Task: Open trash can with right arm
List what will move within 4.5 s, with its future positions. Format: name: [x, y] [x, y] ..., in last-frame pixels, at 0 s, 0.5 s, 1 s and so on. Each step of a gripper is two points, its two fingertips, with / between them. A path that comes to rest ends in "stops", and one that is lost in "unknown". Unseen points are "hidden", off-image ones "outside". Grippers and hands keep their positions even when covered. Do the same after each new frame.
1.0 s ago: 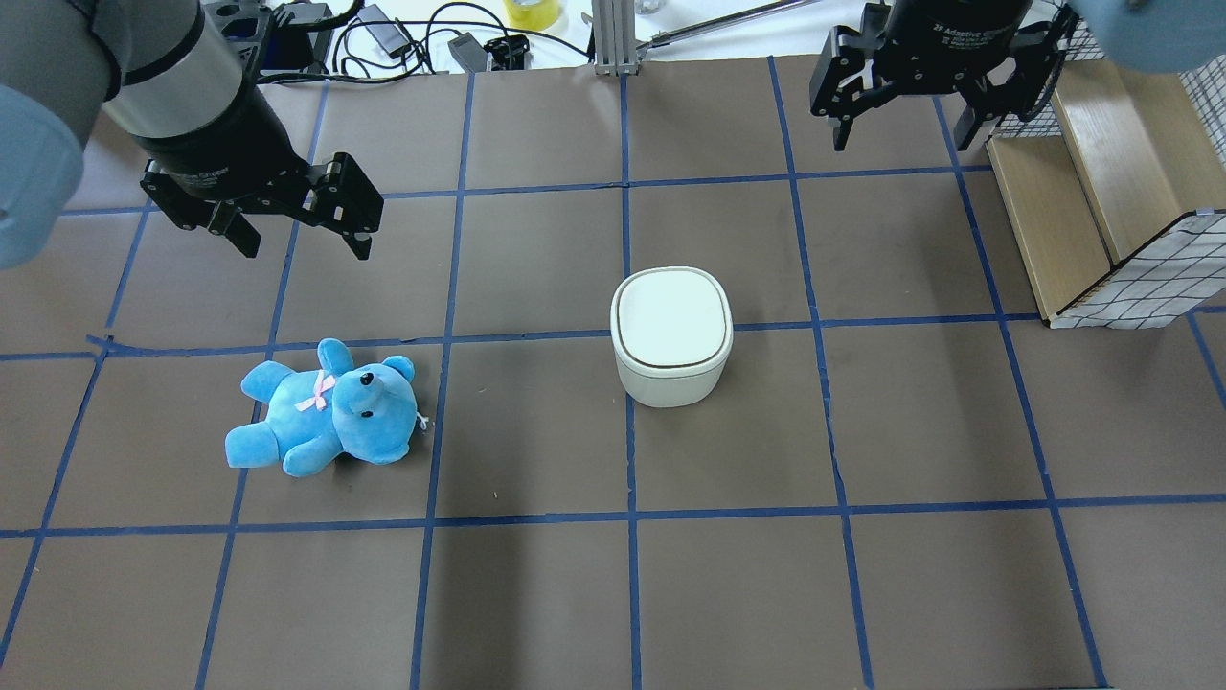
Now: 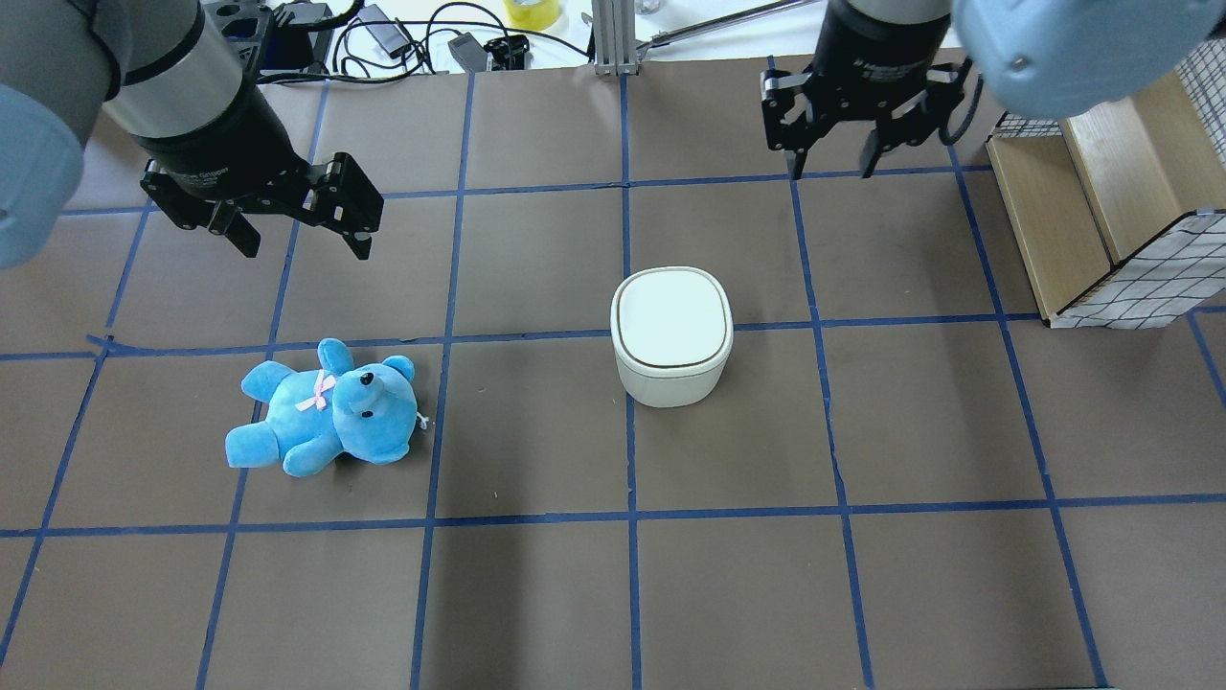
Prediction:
robot's right gripper: [792, 172]/[862, 171] [738, 258]/[739, 258] [713, 306]/[713, 306] [698, 318]/[698, 318] [698, 324]/[698, 324] [694, 282]/[708, 282] [714, 181]/[806, 183] [825, 117]/[932, 117] [847, 116]/[956, 114] [846, 116]/[956, 113]

